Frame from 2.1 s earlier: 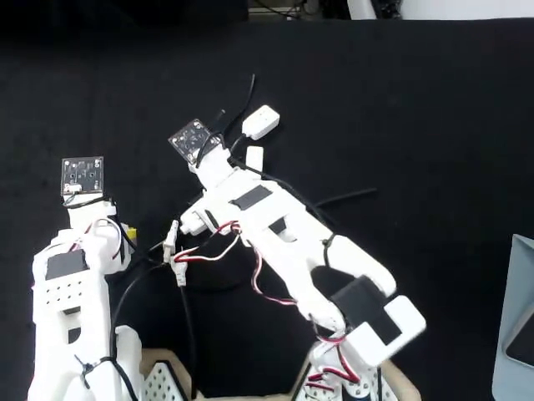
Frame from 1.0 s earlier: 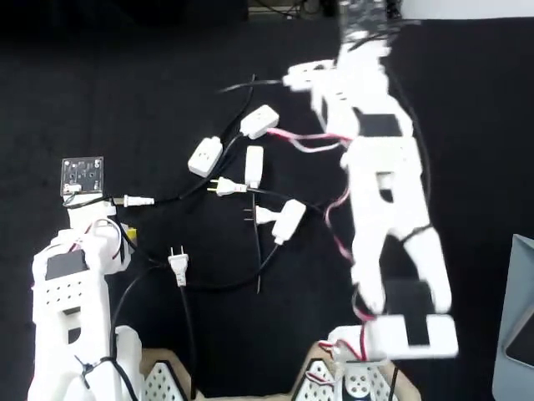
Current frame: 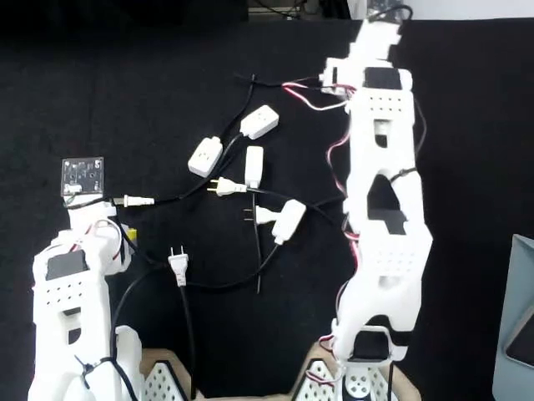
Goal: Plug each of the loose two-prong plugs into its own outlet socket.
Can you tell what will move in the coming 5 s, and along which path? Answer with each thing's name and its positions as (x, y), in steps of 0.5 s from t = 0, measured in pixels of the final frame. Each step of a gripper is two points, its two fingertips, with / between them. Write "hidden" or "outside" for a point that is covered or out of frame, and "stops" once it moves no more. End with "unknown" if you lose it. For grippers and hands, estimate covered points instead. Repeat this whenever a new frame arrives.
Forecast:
white outlet socket: (289, 221) (289, 221) (289, 221) hidden (319, 244) (322, 243) stops
left gripper: (125, 232)/(135, 231) (126, 233)/(136, 232) (127, 234)/(137, 233) (127, 235)/(137, 233) (124, 235)/(134, 233) (117, 236)/(127, 234) (111, 236)/(121, 234) stops
right gripper: (349, 58)/(337, 85) (321, 108)/(305, 129) (293, 159)/(274, 174) (300, 222)/(282, 232) (300, 231)/(280, 242) (255, 234)/(233, 246) (210, 244)/(186, 257) (192, 258)/(168, 269) (189, 261)/(167, 272) (187, 264)/(167, 272) (179, 267)/(169, 272)

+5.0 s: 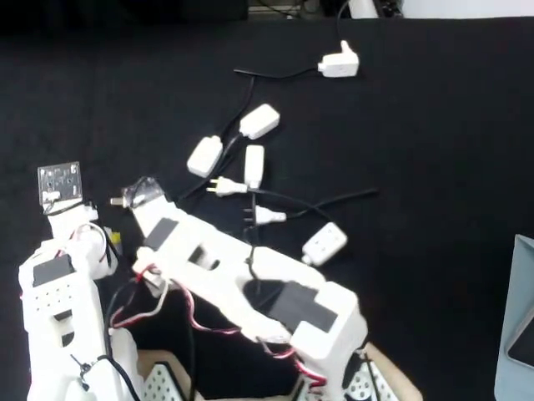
white two-prong plug: hidden hidden (244, 140) (243, 159) hidden (233, 152) (209, 183) (183, 217) stops
right gripper: (179, 267)/(169, 272) (197, 219)/(187, 225) (244, 164)/(235, 170) (249, 174)/(242, 181) (250, 176)/(244, 183) (259, 162)/(252, 169) (263, 172)/(254, 179) (264, 177)/(249, 183) (249, 180)/(227, 185) (231, 183)/(205, 185) (227, 192)/(203, 192)

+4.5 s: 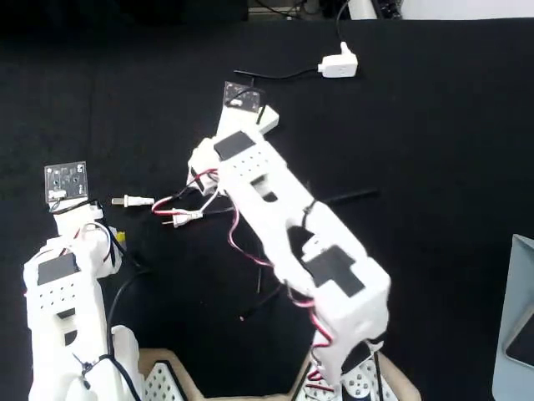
white two-prong plug: (183, 217) (183, 217) (183, 218) (182, 221) (181, 226) (181, 227) (179, 227) stops
left gripper: (114, 235)/(124, 233) (114, 235)/(124, 233) (114, 235)/(124, 233) (114, 235)/(124, 233) (114, 235)/(124, 233) (113, 235)/(122, 233) (103, 235)/(113, 232) (94, 235)/(103, 231) stops
right gripper: (231, 183)/(205, 185) (227, 192)/(203, 192) (223, 200)/(201, 197) (216, 205)/(197, 200) (212, 203)/(191, 200) (205, 210)/(183, 207) (199, 214)/(178, 213) (193, 217)/(172, 218) (189, 217)/(170, 217) stops

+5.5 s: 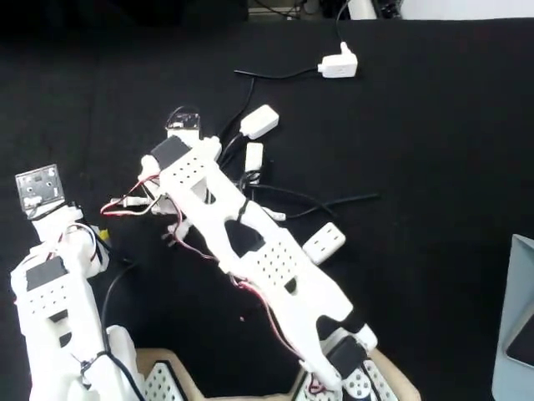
white two-prong plug: (179, 231) (180, 231) (186, 239) (227, 237) (276, 232) (287, 234) (288, 237) (290, 241) (290, 245) stops
right gripper: (193, 217)/(181, 216) (193, 217)/(182, 216) (191, 219)/(180, 220) (228, 218)/(217, 220) (274, 215)/(263, 219) (286, 219)/(275, 223) (289, 225)/(278, 229) (292, 230)/(281, 234) (293, 235)/(282, 239) stops

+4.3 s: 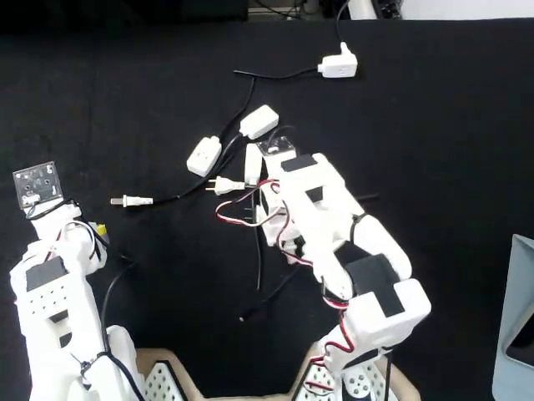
white two-prong plug: (290, 247) (290, 248) (289, 249) (287, 243) (282, 228) (278, 212) (268, 223) (256, 240) (244, 258) (260, 246) (308, 229)
left gripper: (95, 229)/(104, 226) (95, 229)/(104, 226) (95, 229)/(104, 226) (97, 224)/(106, 221) (101, 212)/(112, 210) (104, 200)/(117, 199) (130, 202)/(150, 206) (161, 207)/(189, 219) (192, 213)/(227, 231) (188, 211)/(227, 230) (187, 210)/(225, 229)
right gripper: (295, 238)/(283, 242) (294, 238)/(283, 243) (293, 239)/(282, 243) (291, 234)/(280, 239) (287, 223)/(277, 228) (283, 211)/(273, 217) (273, 223)/(263, 229) (261, 240)/(251, 248) (250, 257)/(240, 266) (263, 243)/(252, 252) (308, 225)/(296, 231)

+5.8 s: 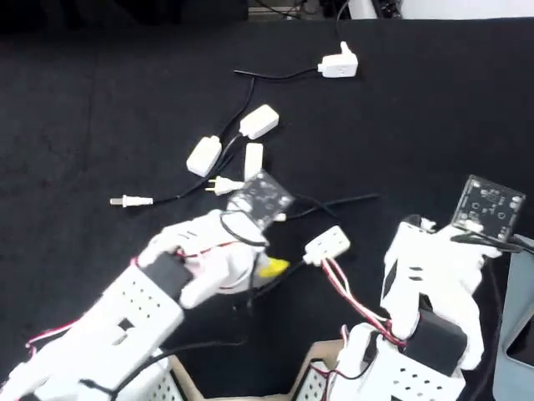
white two-prong plug: (425, 224) (426, 224) (428, 224) (429, 224) (429, 224) (427, 223) (424, 222) (416, 220) (393, 215) (398, 218) (403, 220)
white outlet socket: (326, 246) hidden hidden (320, 225) (320, 223) (319, 223) (312, 228) (301, 238) (290, 251) stops
white outlet socket: (254, 164) (254, 164) (254, 164) (254, 164) (254, 164) (255, 164) (258, 168) (261, 173) stops
left gripper: (260, 236)/(289, 264) (278, 238)/(298, 259) (296, 241)/(308, 254) (297, 238)/(304, 245) (281, 236)/(289, 245) (271, 236)/(286, 252) (265, 240)/(279, 255) (254, 246)/(261, 253) (226, 246)/(239, 256) (244, 238)/(274, 264) (268, 236)/(292, 263)
right gripper: (421, 218)/(409, 219) (423, 218)/(411, 219) (425, 217)/(413, 218) (426, 217)/(414, 218) (426, 217)/(414, 218) (423, 217)/(411, 218) (420, 216)/(408, 217) (411, 214)/(400, 215) (390, 210)/(378, 212) (394, 213)/(383, 215) (400, 215)/(388, 216)

